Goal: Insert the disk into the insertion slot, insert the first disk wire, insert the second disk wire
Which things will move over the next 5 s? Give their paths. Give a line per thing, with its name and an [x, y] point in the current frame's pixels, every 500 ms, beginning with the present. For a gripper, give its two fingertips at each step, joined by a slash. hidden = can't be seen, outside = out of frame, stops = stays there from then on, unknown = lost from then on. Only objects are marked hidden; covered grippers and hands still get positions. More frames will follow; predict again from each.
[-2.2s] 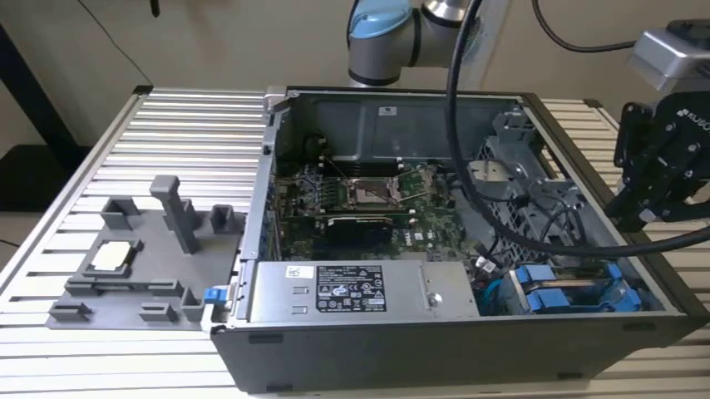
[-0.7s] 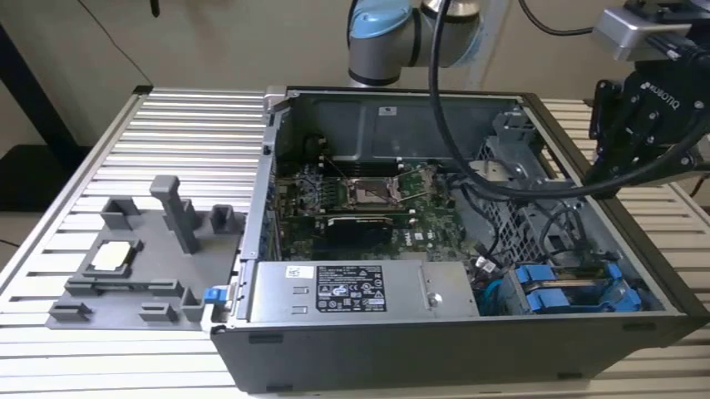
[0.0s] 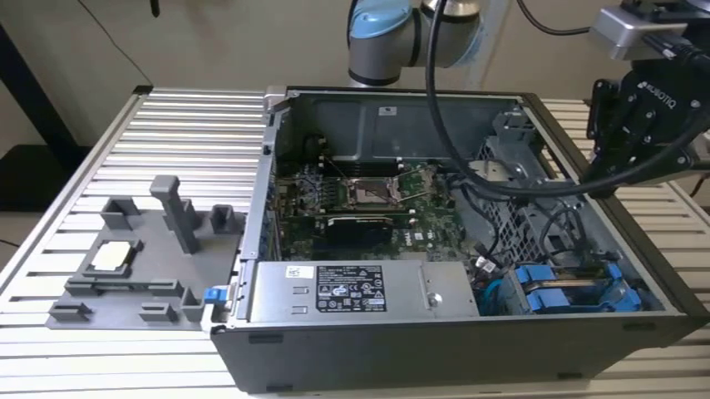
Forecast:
gripper: [589, 183]/[598, 194] [579, 183]/[587, 194] [564, 183]/[572, 194] [550, 183]/[558, 195] [538, 184]/[545, 195] [528, 184]/[535, 195] [524, 185]/[532, 196] [523, 188]/[531, 199] [518, 190]/[526, 201] stops

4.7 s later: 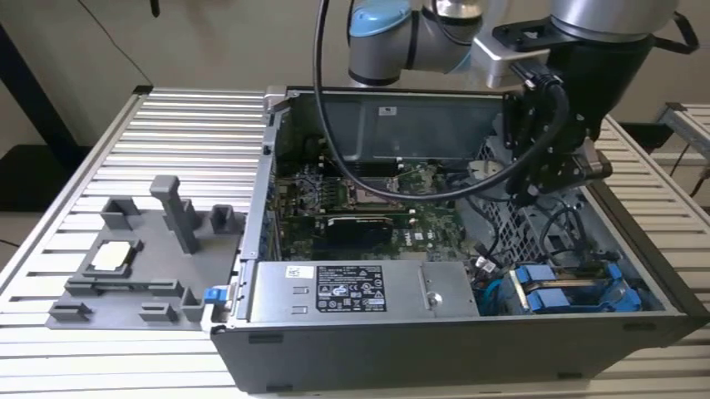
gripper: [516, 191]/[524, 202] [514, 190]/[522, 201] [513, 192]/[521, 203] [513, 193]/[521, 203] [514, 195]/[519, 201] [515, 196]/[518, 200] [515, 196]/[518, 200] [515, 196]/[518, 200] [517, 199]/[520, 203] [525, 208]/[528, 212] [534, 217]/[537, 222]

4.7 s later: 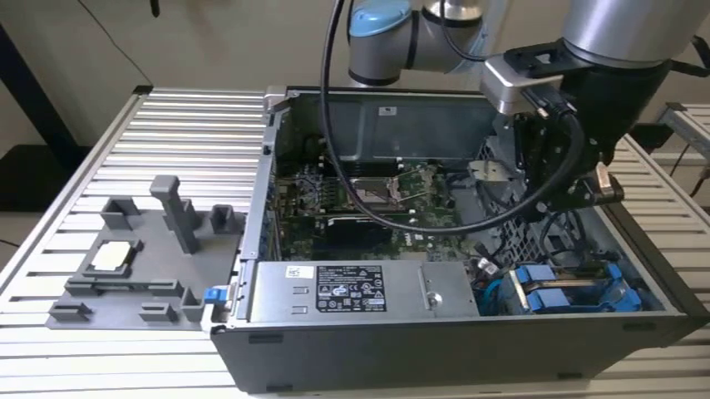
gripper: [529, 212]/[532, 216] [538, 220]/[541, 225] [546, 227]/[550, 232] [553, 233]/[557, 238] [556, 236]/[560, 241] [562, 238]/[566, 243] [568, 241]/[572, 246] [572, 247]/[576, 252] stops

